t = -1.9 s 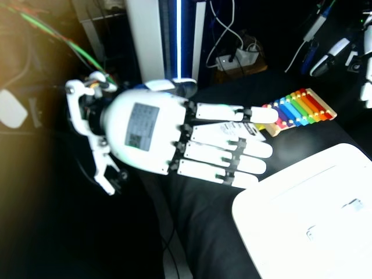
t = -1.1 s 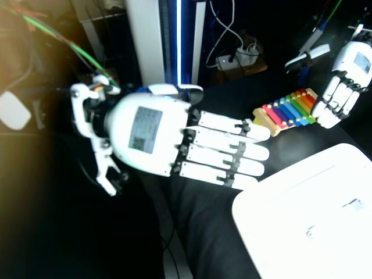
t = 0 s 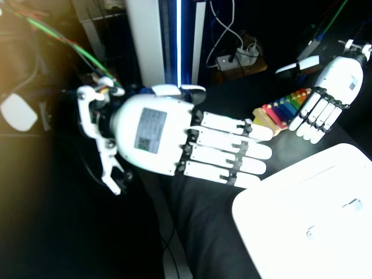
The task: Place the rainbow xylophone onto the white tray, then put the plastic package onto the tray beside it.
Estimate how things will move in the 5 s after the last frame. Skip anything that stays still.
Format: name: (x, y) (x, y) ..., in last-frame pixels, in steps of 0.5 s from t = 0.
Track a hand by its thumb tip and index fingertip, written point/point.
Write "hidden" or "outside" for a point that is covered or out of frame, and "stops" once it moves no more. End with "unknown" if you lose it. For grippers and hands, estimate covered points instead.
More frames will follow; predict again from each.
rainbow xylophone: (295, 112) (295, 112) (295, 112) (295, 112) (294, 108) (294, 109) (299, 109) (308, 112) (324, 113) (339, 129) (340, 136)
left robot hand: (205, 91)/(272, 134) (206, 93)/(272, 133) (206, 93)/(273, 132) (207, 94)/(273, 132) (209, 96)/(273, 133) (210, 99)/(274, 134) (211, 102)/(274, 133) stops
right robot hand: (276, 73)/(291, 128) (277, 73)/(293, 128) (277, 71)/(295, 127) (274, 79)/(288, 131) (271, 85)/(282, 137) (276, 91)/(281, 135) (278, 92)/(283, 130) (284, 96)/(292, 128) (299, 98)/(315, 126) (330, 106)/(352, 133) (353, 114)/(370, 143)

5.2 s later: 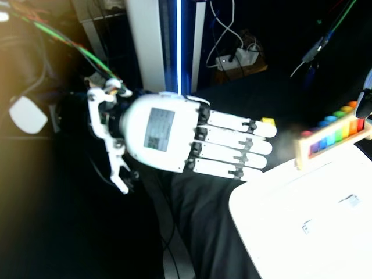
rainbow xylophone: (337, 133) (328, 133) (328, 133) (328, 133) (328, 133) (325, 133) (328, 137) (328, 138) (330, 137) (340, 132) (352, 132)
right robot hand: (357, 115)/(371, 145) (352, 116)/(371, 142) (325, 108)/(342, 141) (304, 96)/(338, 142) (303, 105)/(333, 153) (299, 111)/(328, 162) (311, 124)/(329, 164) (313, 125)/(327, 164) (314, 124)/(330, 161) (321, 121)/(342, 150) (330, 123)/(355, 151)

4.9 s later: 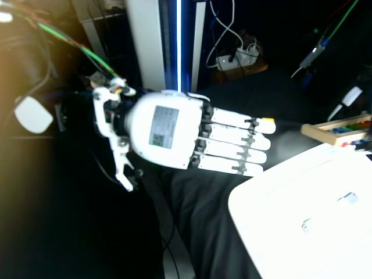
rainbow xylophone: (349, 130) (360, 143) (361, 173) (356, 188) (340, 195) (341, 199) stops
left robot hand: (209, 101)/(275, 127) (210, 102)/(276, 127) (211, 98)/(280, 124) (221, 92)/(292, 109) (220, 91)/(291, 107) (220, 89)/(293, 104) (216, 83)/(292, 101) (205, 80)/(283, 107) (196, 86)/(266, 122) (191, 93)/(254, 135) (191, 95)/(253, 136)
right robot hand: (328, 121)/(352, 148) (338, 133)/(365, 162) (336, 159)/(370, 198) (327, 175)/(370, 217) (317, 178)/(358, 224) (314, 177)/(361, 234) (313, 162)/(368, 217) (318, 131)/(370, 182) (316, 115)/(371, 165) (310, 112)/(364, 163) (305, 112)/(356, 164)

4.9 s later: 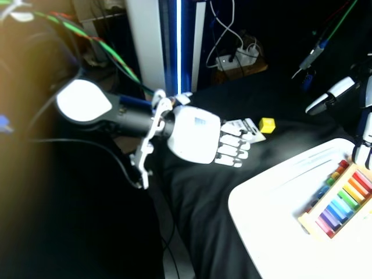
plastic package with white card: (227, 135) (227, 135) (227, 135) (227, 135) (227, 134) (227, 132) (227, 130) (227, 130) (229, 133) (231, 134) (233, 143)
left robot hand: (191, 94)/(253, 136) (190, 97)/(253, 137) (191, 103)/(250, 143) (188, 113)/(243, 153) (189, 119)/(239, 154) (193, 123)/(237, 151) (196, 127)/(234, 148) (197, 129)/(234, 149) (200, 129)/(238, 150) (212, 124)/(248, 141) (228, 118)/(257, 140)
right robot hand: (306, 112)/(357, 163) (304, 112)/(354, 164) (309, 113)/(359, 162) (307, 112)/(354, 161) (305, 111)/(352, 161) (304, 111)/(352, 161) (303, 111)/(352, 162) (303, 112)/(350, 161) (302, 112)/(349, 162) stops

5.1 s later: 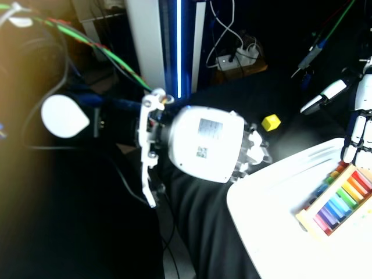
plastic package with white card: (234, 146) (242, 145) (246, 145) (252, 147) (260, 150) (256, 161) (245, 179) (264, 191) (276, 206) (268, 214) (265, 210)
left robot hand: (234, 116)/(260, 141) (245, 103)/(271, 133) (253, 102)/(283, 123) (263, 98)/(299, 112) (273, 102)/(302, 119) (279, 109)/(293, 142) (277, 124)/(288, 161) (292, 127)/(314, 172) (283, 157)/(324, 209) (258, 191)/(301, 243) (241, 194)/(281, 246)
right robot hand: (301, 112)/(346, 162) (301, 112)/(344, 162) (300, 112)/(343, 161) (300, 112)/(342, 161) (299, 112)/(341, 161) (299, 113)/(341, 161) (299, 113)/(338, 160) (300, 114)/(337, 160) (297, 113)/(333, 159) (298, 115)/(332, 159) (296, 115)/(329, 159)

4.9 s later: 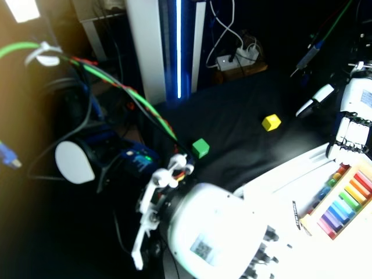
plastic package with white card: (266, 210) (265, 209) (263, 208) (268, 202) (280, 189) (303, 177) hidden (293, 199) (295, 207) (308, 217) (292, 226)
left robot hand: (242, 194)/(283, 247) (237, 195)/(275, 244) (232, 197)/(267, 242) (238, 188)/(273, 230) (261, 164)/(303, 206) (296, 139)/(345, 174) (329, 150)/(362, 201) (268, 174)/(319, 226) (250, 198)/(298, 239) (249, 194)/(304, 247) (257, 153)/(337, 219)
right robot hand: (296, 115)/(330, 159) (293, 114)/(327, 160) (289, 113)/(323, 160) (287, 113)/(320, 161) (286, 112)/(319, 160) (286, 112)/(319, 160) (285, 113)/(317, 160) (281, 112)/(311, 160) (280, 112)/(310, 160) (278, 112)/(307, 159) (276, 110)/(304, 158)

